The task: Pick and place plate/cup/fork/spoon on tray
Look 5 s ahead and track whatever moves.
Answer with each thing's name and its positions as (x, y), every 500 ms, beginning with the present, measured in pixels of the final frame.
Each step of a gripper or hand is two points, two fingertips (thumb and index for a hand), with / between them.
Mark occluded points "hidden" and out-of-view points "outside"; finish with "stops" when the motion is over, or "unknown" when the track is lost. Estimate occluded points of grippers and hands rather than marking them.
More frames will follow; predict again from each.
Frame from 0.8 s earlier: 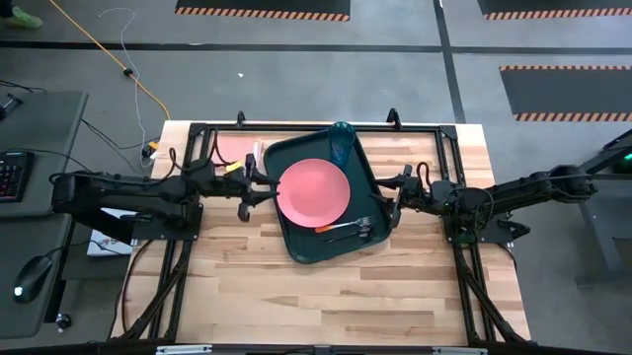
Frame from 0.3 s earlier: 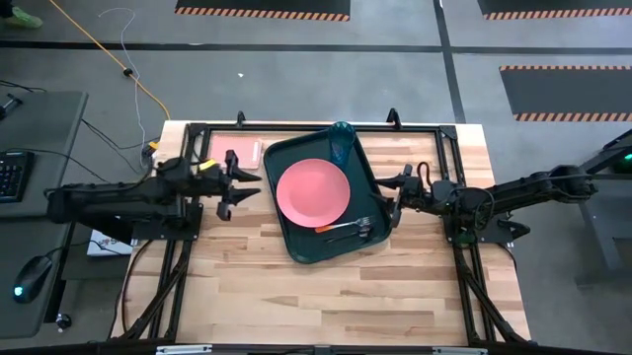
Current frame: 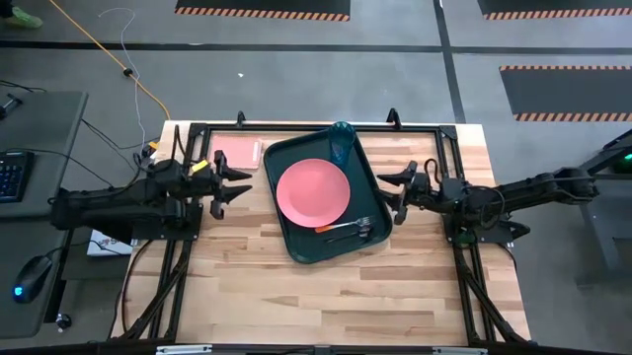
robot's left gripper: (253, 177)/(253, 186) (254, 198)/(253, 206) stops
robot's right gripper: (372, 189)/(375, 177) (375, 190)/(378, 178) (376, 192)/(379, 180) (400, 191)/(401, 179) (397, 200)/(398, 187) stops

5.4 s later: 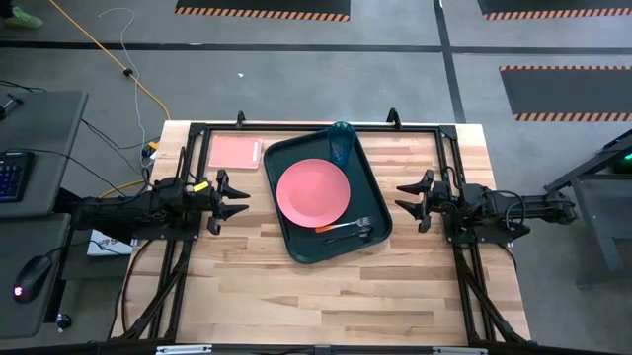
human hand: outside outside outside outside (0, 288)/(5, 275) (4, 284)/(15, 270) (9, 280)/(27, 263) stops

